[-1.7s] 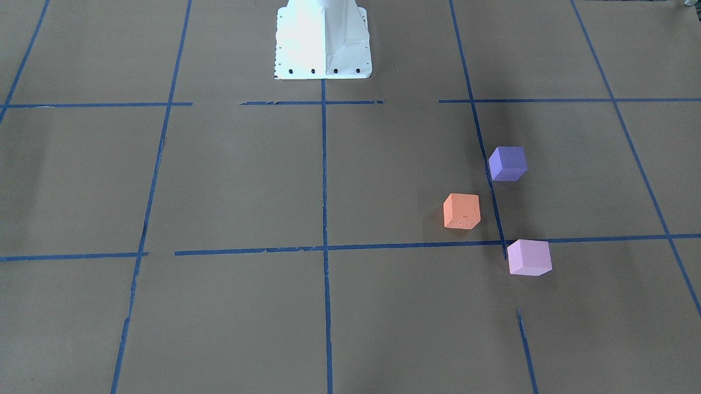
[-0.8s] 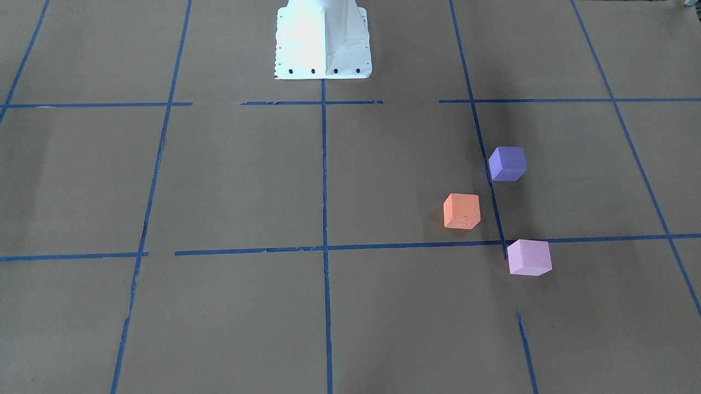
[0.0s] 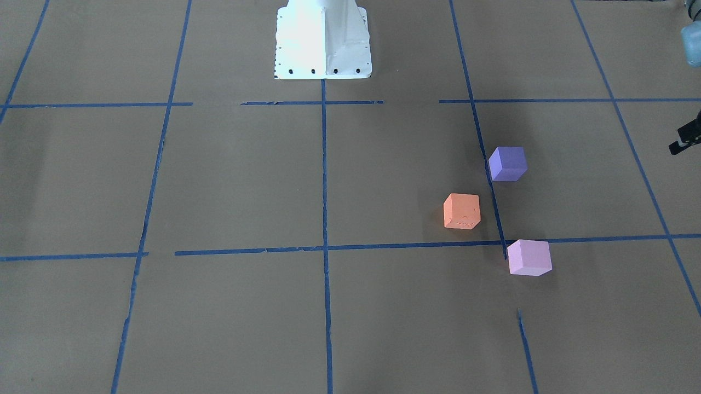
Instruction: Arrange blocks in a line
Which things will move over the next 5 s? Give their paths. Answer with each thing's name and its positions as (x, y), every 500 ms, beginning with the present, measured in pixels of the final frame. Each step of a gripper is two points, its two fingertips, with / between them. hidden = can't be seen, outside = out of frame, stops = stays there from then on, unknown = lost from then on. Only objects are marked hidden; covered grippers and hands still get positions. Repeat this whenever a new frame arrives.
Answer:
orange cube: (461, 211) (461, 211) (461, 211) (461, 211) (461, 211) (461, 211) (461, 211) (461, 211) (467, 212) (475, 212) (493, 210)
robot's left gripper: outside/(672, 151) (623, 182)/(582, 177) (525, 187)/(485, 179) (493, 192)/(455, 186) (487, 199)/(450, 197) (482, 201)/(446, 202) (479, 202)/(443, 203) (478, 208)/(443, 209) (473, 209)/(441, 210) (472, 211)/(449, 211) (505, 207)/(480, 207)

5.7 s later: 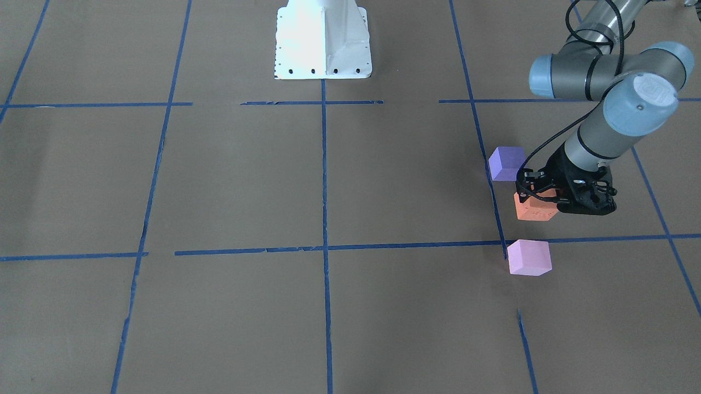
orange cube: (536, 204) (537, 206) (534, 207) (529, 208) (525, 208) (522, 207) stops
robot's left gripper: (545, 202)/(520, 200) (549, 203)/(525, 202) (544, 207)/(521, 205) (538, 207)/(515, 205) (533, 207)/(511, 205) (529, 207)/(507, 205) (527, 206)/(505, 204) (532, 205)/(501, 202) (537, 205)/(501, 202) (551, 201)/(512, 199) (613, 201)/(569, 203)

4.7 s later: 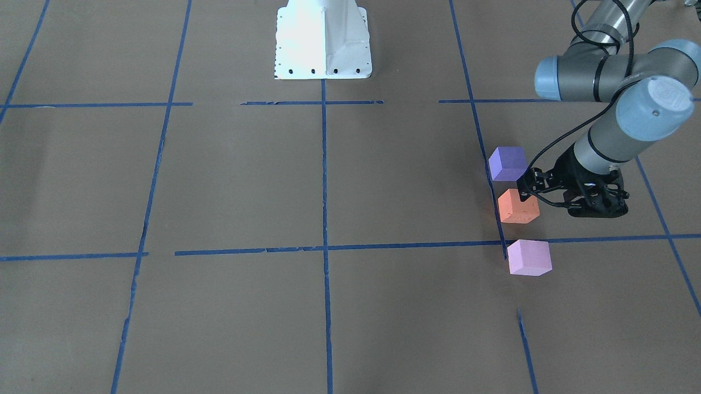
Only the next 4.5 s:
robot's left gripper: (562, 199)/(521, 198) (647, 199)/(603, 201) (694, 169)/(655, 166) outside/(677, 146) outside outside outside outside outside outside

